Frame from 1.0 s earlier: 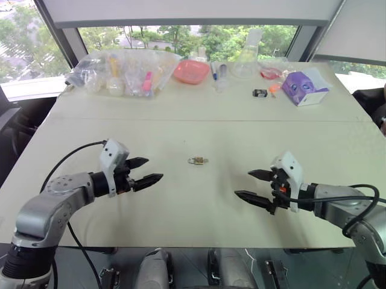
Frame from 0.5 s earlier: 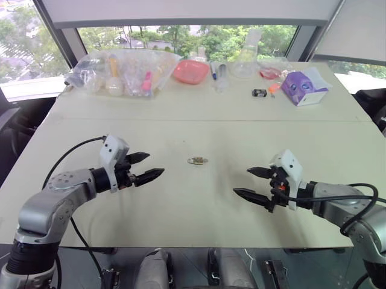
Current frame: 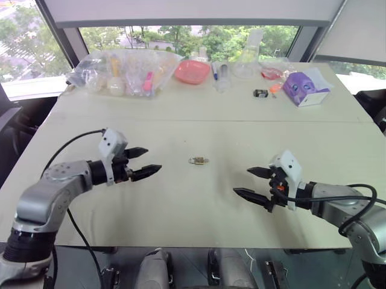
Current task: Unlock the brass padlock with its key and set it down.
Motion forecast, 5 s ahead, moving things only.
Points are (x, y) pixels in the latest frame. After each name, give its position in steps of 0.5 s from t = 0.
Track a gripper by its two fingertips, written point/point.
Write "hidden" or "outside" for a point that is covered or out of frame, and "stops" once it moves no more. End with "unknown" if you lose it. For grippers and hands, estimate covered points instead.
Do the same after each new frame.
brass padlock: (197, 161) (200, 161) (202, 160) (200, 152) (198, 143) (202, 144) (203, 143) (204, 136) (205, 131) (207, 129) (208, 127)
small metal key: (206, 161) (209, 161) (211, 160) (209, 152) (207, 143) (212, 143) (213, 143) (215, 135) (216, 130) (219, 128) (221, 127)
left gripper: (148, 150)/(162, 166) (192, 140)/(193, 160) (207, 153)/(205, 173) (206, 147)/(204, 161) (203, 139)/(202, 148) (208, 140)/(208, 150) (209, 139)/(209, 149) (211, 131)/(211, 142) (212, 125)/(212, 137) (214, 123)/(213, 135) (216, 121)/(214, 133)
right gripper: (246, 170)/(233, 189) (227, 157)/(212, 176) (233, 159)/(214, 175) (223, 153)/(213, 161) (212, 146)/(210, 144) (212, 144)/(211, 142) (213, 143)/(212, 141) (213, 135)/(213, 133) (212, 132)/(211, 129) (209, 134)/(207, 130) (207, 136)/(204, 131)

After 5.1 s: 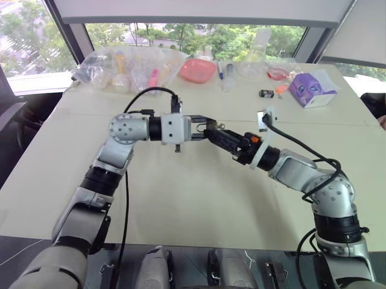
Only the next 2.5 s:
brass padlock: (209, 126) (209, 133) (210, 136) (213, 131) (209, 130) (209, 131)
small metal key: (221, 126) (222, 133) (223, 136) (226, 132) (222, 132) (221, 135)
left gripper: (216, 121)/(214, 133) (213, 117)/(213, 141) (203, 110)/(207, 143) (188, 108)/(199, 134) (194, 104)/(206, 128) (194, 99)/(207, 123)
right gripper: (206, 136)/(203, 131) (206, 136)/(204, 131) (209, 136)/(207, 132) (212, 131)/(211, 126) (208, 131)/(206, 126) (206, 134)/(204, 129)

